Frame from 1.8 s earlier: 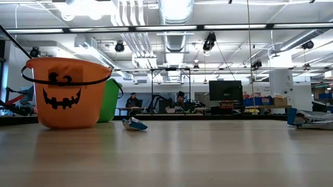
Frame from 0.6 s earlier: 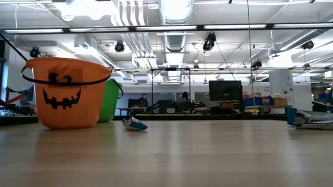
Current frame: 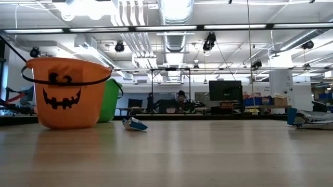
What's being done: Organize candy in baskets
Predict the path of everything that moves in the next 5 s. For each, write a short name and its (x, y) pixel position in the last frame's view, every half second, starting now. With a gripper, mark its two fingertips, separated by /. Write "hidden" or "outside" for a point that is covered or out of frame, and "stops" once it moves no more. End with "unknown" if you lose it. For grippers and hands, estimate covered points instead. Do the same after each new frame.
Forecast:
robot's left gripper: outside outside outside outside (34, 5)/outside (59, 5)/outside (55, 20)/(59, 15) stops
robot's right gripper: outside outside outside outside (187, 30)/(201, 33) (150, 38)/(166, 45) (148, 62)/(164, 68) (141, 80)/(158, 87) (136, 100)/(154, 109) (133, 105)/(151, 114) (121, 125)/(141, 136)

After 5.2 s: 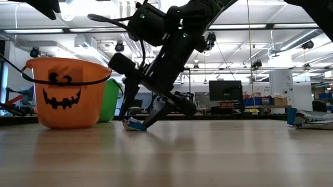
small crumpled blue and white candy wrapper: (134, 124) (133, 124) (132, 121) (127, 96) (117, 54) (106, 53) (94, 52) (82, 48) (79, 48) hidden hidden
robot's left gripper: (55, 20)/(59, 14) (55, 19)/(59, 14) (55, 19)/(59, 14) (55, 19)/(58, 13) (55, 18)/(57, 12) (55, 17)/(56, 11) (53, 16)/(55, 10) stops
robot's right gripper: (122, 127)/(141, 136) (133, 132)/(137, 134) (133, 126)/(134, 127) (126, 100)/(127, 100) (115, 49)/(116, 49) (103, 41)/(104, 41) (92, 49)/(93, 50) (80, 50)/(80, 51) (74, 44)/(78, 49) (71, 39)/(83, 55) (91, 40)/(104, 54)

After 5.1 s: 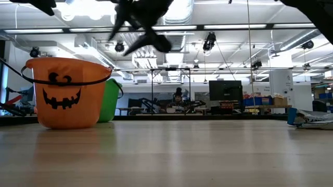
printed white candy wrapper with blue end: (310, 117) (310, 117) (310, 117) (310, 117) (310, 117) (310, 117) (310, 117) (310, 118) (310, 118) (292, 96) (261, 61)
robot's left gripper: (53, 15)/(55, 9) (61, 12)/(64, 4) (75, 7)/outside outside outside outside stops
robot's right gripper: (107, 42)/(120, 54) (204, 54)/(212, 57) (261, 49)/(265, 51) (301, 55)/(304, 60) (331, 77)/(325, 79) (330, 92)/(322, 94) (327, 108)/(322, 109) (323, 124)/(321, 123) (323, 125)/(321, 125) (329, 124)/(329, 124) (291, 92)/(291, 93)

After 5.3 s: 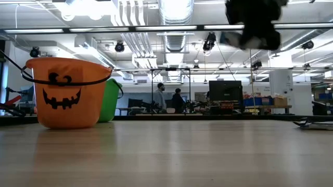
printed white candy wrapper with blue end: (242, 41) (175, 14) (127, 16) (100, 27) (91, 32) hidden hidden hidden hidden hidden hidden
robot's right gripper: (246, 51)/(246, 51) (178, 17)/(179, 18) (123, 16)/(123, 17) (97, 33)/(98, 33) (90, 37)/(92, 40) (86, 37)/(96, 49) (178, 64)/(184, 67) (205, 49)/(207, 53) (261, 38)/(259, 42) (311, 34)/(306, 40) outside

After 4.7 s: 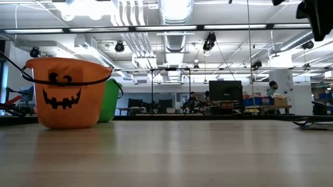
flat silvery white candy wrapper: (319, 125) (319, 125) (319, 125) (319, 125) (319, 125) (318, 125) (316, 124) (317, 123) (311, 109) (265, 64) (216, 28)
robot's right gripper: (325, 33)/(319, 40) outside outside outside outside outside outside outside (329, 115)/(329, 116) (280, 70)/(281, 74) (211, 17)/(214, 22)

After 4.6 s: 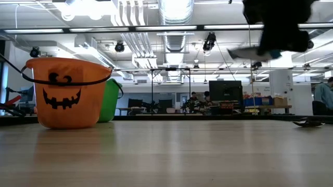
flat silvery white candy wrapper: (254, 54) (207, 21) (160, 1) (119, 3) (96, 18) (88, 34) (87, 40) hidden hidden hidden hidden
robot's right gripper: (264, 59)/(266, 63) (201, 8)/(203, 13) (157, 2)/(160, 7) (115, 2)/(118, 8) (94, 15)/(97, 20) (85, 34)/(89, 39) (82, 31)/(92, 43) (113, 40)/(124, 51) (201, 44)/(206, 47) (254, 47)/(257, 49) (288, 66)/(293, 63)

